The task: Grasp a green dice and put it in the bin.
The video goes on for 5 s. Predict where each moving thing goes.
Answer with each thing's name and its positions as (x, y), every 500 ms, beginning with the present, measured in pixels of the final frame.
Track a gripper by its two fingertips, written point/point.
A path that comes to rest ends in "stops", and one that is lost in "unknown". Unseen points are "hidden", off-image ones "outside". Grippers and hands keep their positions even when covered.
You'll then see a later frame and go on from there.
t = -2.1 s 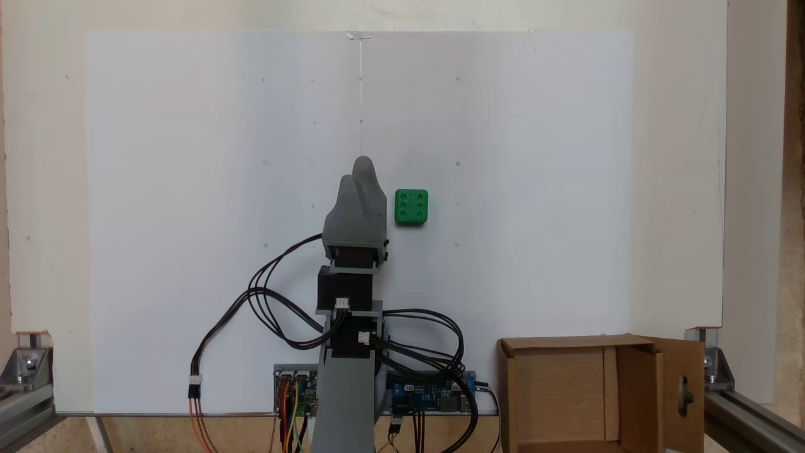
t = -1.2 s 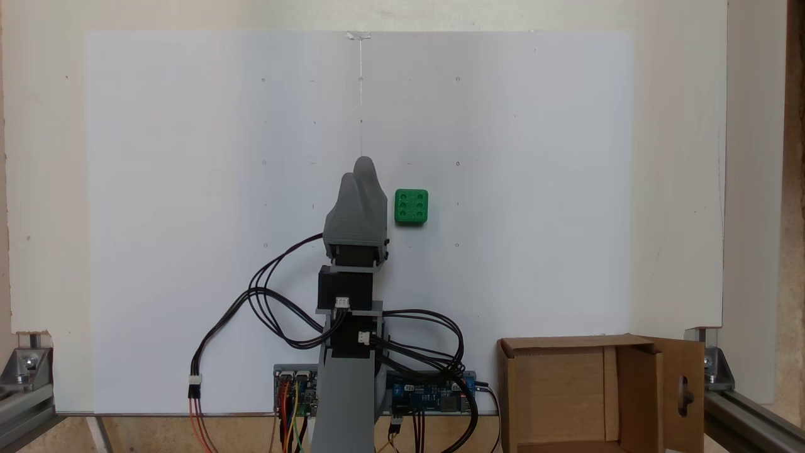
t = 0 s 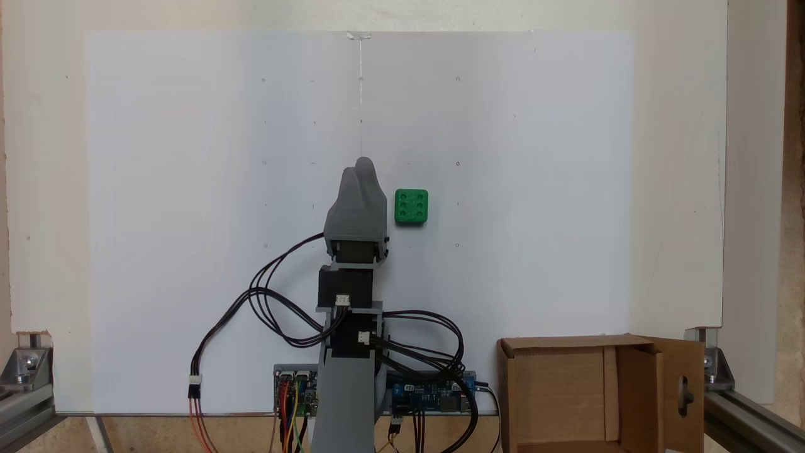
grey robot gripper: (348, 170)/(365, 160) (358, 139)/(363, 151) (373, 140)/(371, 167) (392, 162)/(387, 201) (410, 183)/(402, 235) (416, 180)/(407, 237) (419, 170)/(409, 230) stops

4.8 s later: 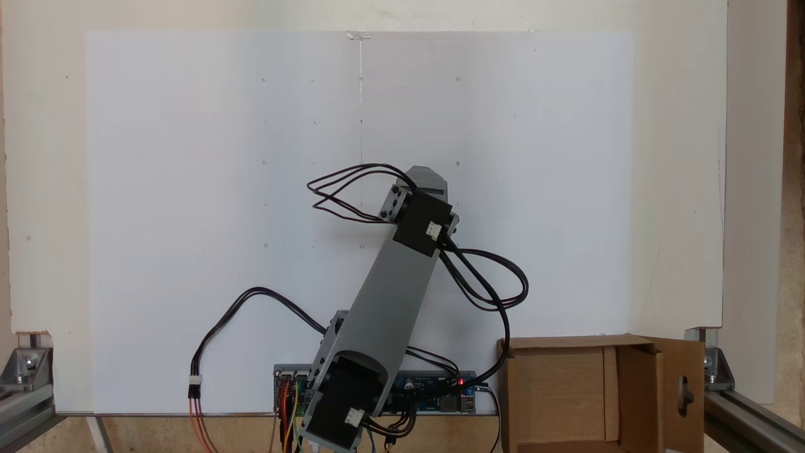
green dice: hidden hidden hidden hidden hidden hidden hidden (590, 363) (585, 409) (600, 408) (602, 409)
grey robot gripper: (421, 169)/(411, 226) (421, 165)/(413, 224) (420, 170)/(413, 224) (416, 180)/(411, 224) (414, 190)/(410, 224) (423, 180)/(416, 215) (481, 220)/(466, 249) (608, 365)/(570, 365) (607, 416)/(566, 407) (636, 367)/(589, 367) (582, 155)/(563, 185)

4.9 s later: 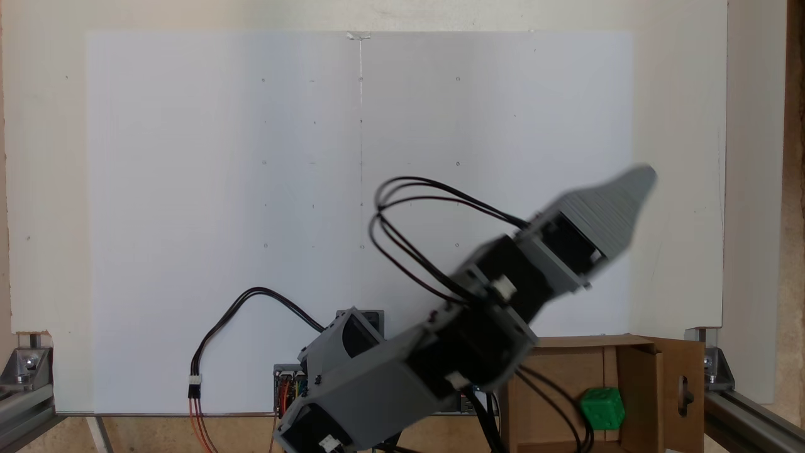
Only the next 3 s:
grey robot gripper: (652, 170)/(628, 203) (303, 94)/(307, 116) (327, 110)/(331, 124) (351, 125)/(354, 131) (364, 146)/(368, 147) (360, 165)/(367, 159) (350, 170)/(360, 159)

